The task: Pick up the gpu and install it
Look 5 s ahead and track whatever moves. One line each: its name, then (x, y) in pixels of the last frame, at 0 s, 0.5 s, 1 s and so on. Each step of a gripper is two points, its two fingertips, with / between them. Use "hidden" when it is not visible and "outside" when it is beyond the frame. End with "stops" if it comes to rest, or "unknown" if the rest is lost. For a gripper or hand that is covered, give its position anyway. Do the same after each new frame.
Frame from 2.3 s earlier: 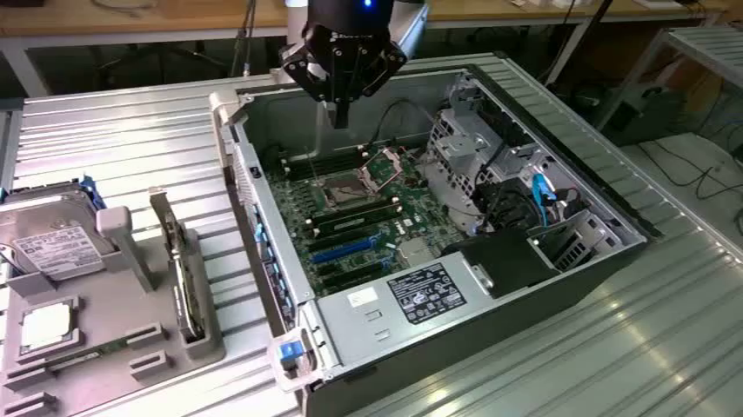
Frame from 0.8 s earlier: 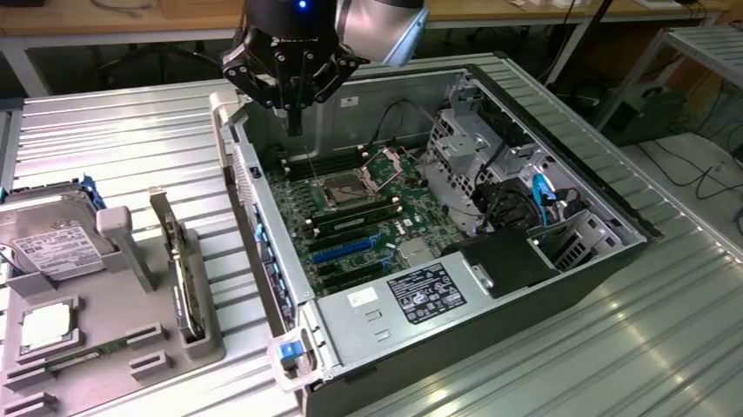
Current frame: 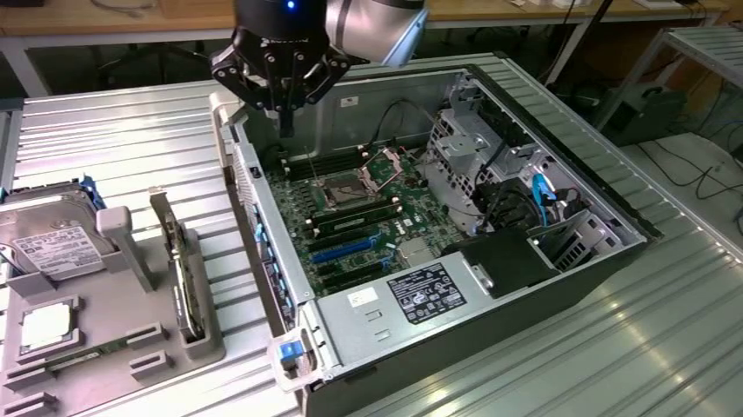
gripper: (286, 132)/(285, 132) (281, 133)/(281, 133) (276, 134)/(275, 134) (271, 134)/(270, 134) (265, 135)/(265, 135) (260, 136)/(259, 137) (254, 137)/(254, 137) (250, 138)/(249, 138) (245, 139)/(245, 139) (239, 140)/(238, 140) (232, 141)/(231, 141)

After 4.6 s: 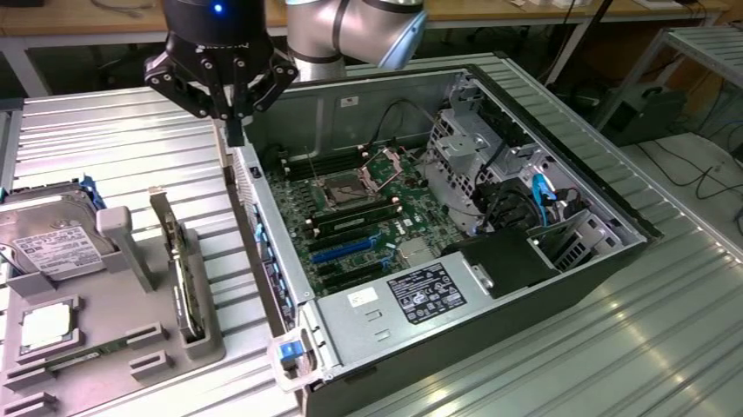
gripper: (238, 140)/(237, 140) (231, 142)/(230, 142) (225, 143)/(224, 143) (218, 144)/(218, 144) (213, 145)/(212, 145) (206, 146)/(205, 146) (200, 147)/(200, 147) (194, 148)/(193, 148) (186, 149)/(186, 149) (180, 150)/(180, 150) (173, 152)/(172, 152)

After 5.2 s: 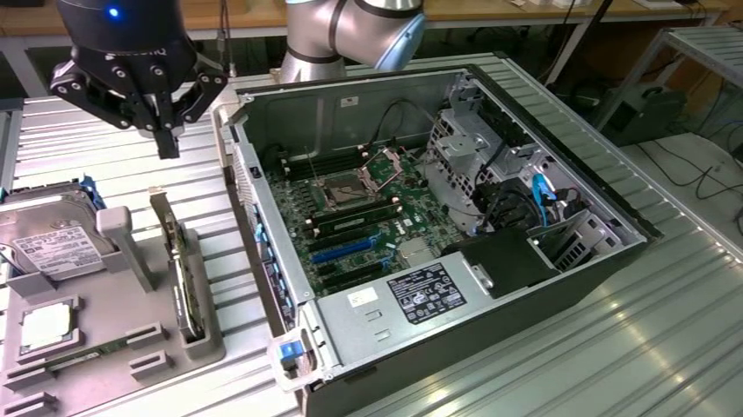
gripper: (170, 152)/(170, 152) (164, 153)/(164, 153) (157, 154)/(157, 155) (147, 156)/(147, 156) (140, 158)/(139, 158) (133, 159)/(133, 159) (131, 159)/(130, 159) (131, 159)/(130, 159) (131, 159)/(130, 159) (136, 159)/(125, 160) (150, 156)/(109, 161)

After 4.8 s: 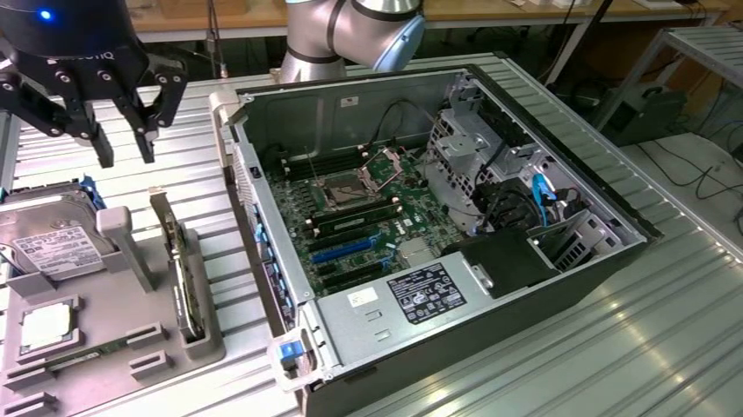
gripper: (143, 158)/(117, 161) (156, 154)/(101, 161) (164, 153)/(91, 162) (165, 156)/(91, 166) (167, 166)/(92, 177) (170, 180)/(93, 193) (173, 192)/(98, 207) (175, 198)/(103, 215) (178, 203)/(107, 221) (179, 209)/(111, 227) (182, 217)/(115, 235)

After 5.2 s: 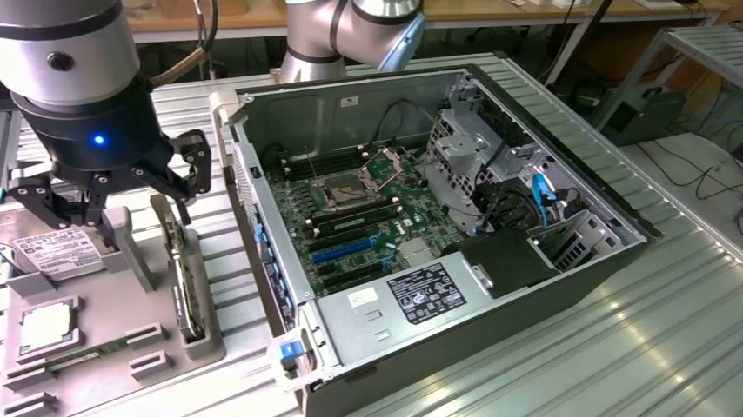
gripper: (183, 220)/(116, 238) (186, 228)/(120, 247) (188, 236)/(123, 256) (191, 244)/(127, 263) (195, 248)/(132, 267) (199, 252)/(138, 271) (201, 256)/(142, 277) (202, 260)/(144, 281) (204, 265)/(147, 285) (205, 270)/(150, 290) (206, 272)/(151, 292)

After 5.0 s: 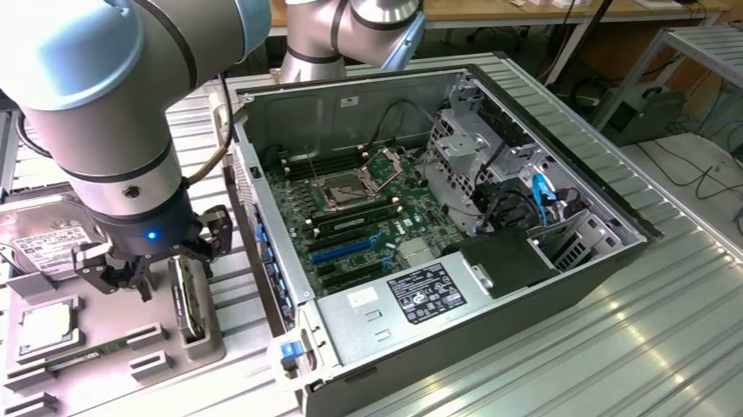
gripper: (206, 272)/(151, 292) (206, 273)/(152, 292) (198, 277)/(162, 290) (196, 278)/(164, 290) (196, 278)/(164, 290) (197, 280)/(165, 291) (197, 280)/(166, 292) (196, 280)/(166, 291) (193, 282)/(170, 291) stops

